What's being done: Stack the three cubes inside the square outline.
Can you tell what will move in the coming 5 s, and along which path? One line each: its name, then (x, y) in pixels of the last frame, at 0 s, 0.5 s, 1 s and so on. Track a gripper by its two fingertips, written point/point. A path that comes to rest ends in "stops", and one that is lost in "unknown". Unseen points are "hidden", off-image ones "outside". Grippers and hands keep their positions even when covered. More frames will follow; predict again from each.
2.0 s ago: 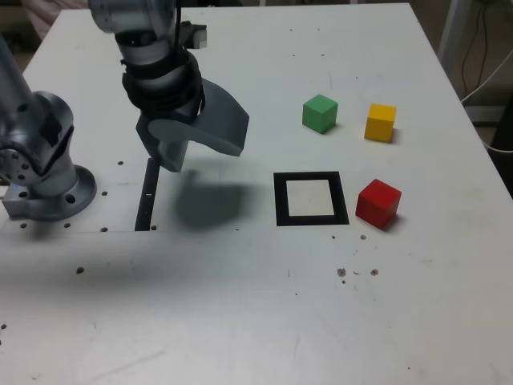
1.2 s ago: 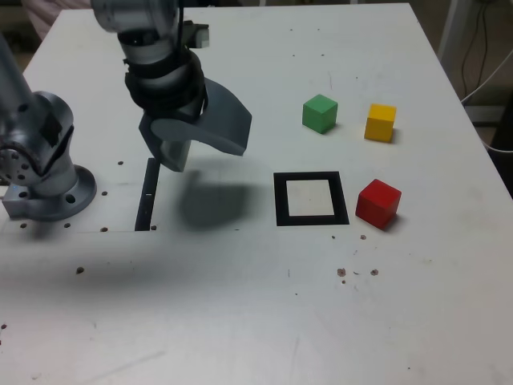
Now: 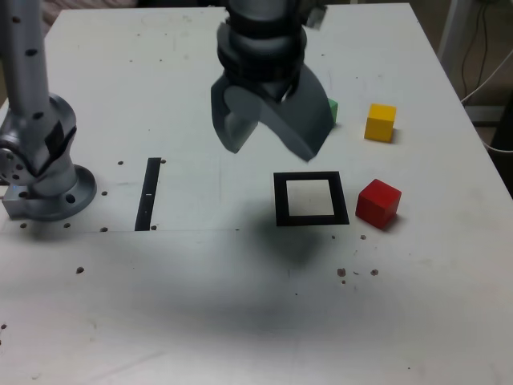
red cube: (378, 204) (378, 204) (378, 204) (378, 204) (378, 204) (376, 202) (366, 197) (341, 181) (322, 166) (318, 161) (311, 171)
gripper: (316, 173)/(246, 141) (350, 192)/(283, 153) (359, 205)/(292, 164) (386, 219)/(324, 175) (394, 227)/(344, 186) (387, 218)/(352, 190) (376, 214)/(350, 193) (360, 210)/(339, 193) (330, 175)/(307, 162) (339, 170)/(313, 167) (323, 181)/(297, 178)

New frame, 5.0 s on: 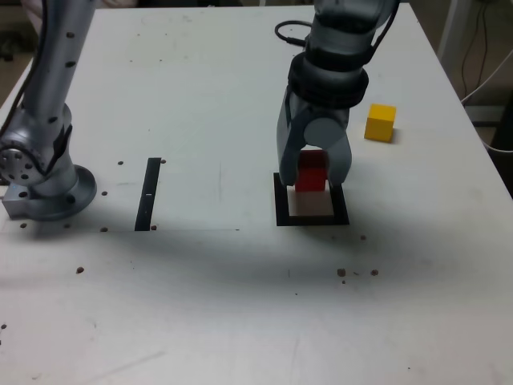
red cube: (311, 171) (309, 182) (309, 195) stops
yellow cube: (381, 123) (381, 123) (381, 123) (381, 123) (381, 123) (381, 123) (381, 123) (380, 124) (380, 125) (379, 126) (374, 112)
gripper: (323, 181)/(297, 178) (322, 193)/(296, 189) (357, 208)/(289, 197) (362, 188)/(293, 180) (382, 115)/(311, 102) (414, 97)/(347, 80) (411, 121)/(353, 103) (408, 147)/(366, 135) (407, 141)/(368, 130) (381, 141)/(364, 137) (378, 131)/(367, 128)

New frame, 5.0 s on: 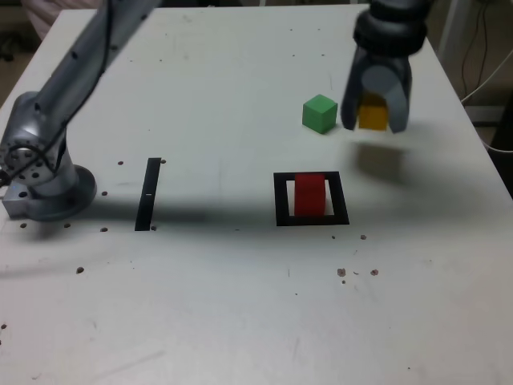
yellow cube: (374, 111) (331, 133) (314, 165) (313, 168) stops
gripper: (376, 128)/(365, 126) (316, 148)/(303, 146) (319, 187)/(305, 185) (318, 188)/(300, 186) (322, 187)/(300, 184) (363, 193)/(294, 183) (361, 190)/(289, 179) (362, 131)/(291, 123) (345, 98)/(285, 78) (339, 119)/(288, 94) (327, 128)/(292, 111)

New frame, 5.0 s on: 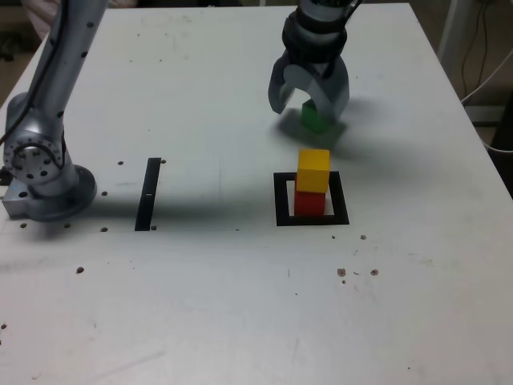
green cube: (318, 115) (311, 112) (310, 110) (313, 81) (305, 115) (302, 125) (297, 134) (307, 136) (306, 141) (309, 143) (312, 144)
gripper: (327, 127)/(291, 109) (321, 123)/(300, 113) (320, 117)/(306, 111) (325, 87)/(309, 81) (316, 118)/(297, 114) (313, 130)/(293, 127) (306, 139)/(286, 136) (316, 140)/(296, 138) (316, 145)/(296, 143) (319, 147)/(298, 144) (338, 151)/(301, 146)

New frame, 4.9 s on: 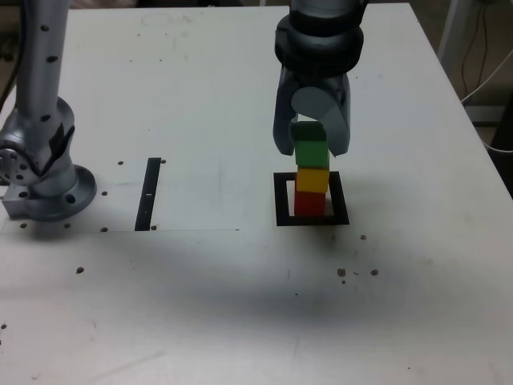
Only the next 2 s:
gripper: (329, 149)/(301, 146) (369, 153)/(293, 142) (362, 140)/(285, 130) (297, 112)/(217, 103) (213, 145)/(138, 131)

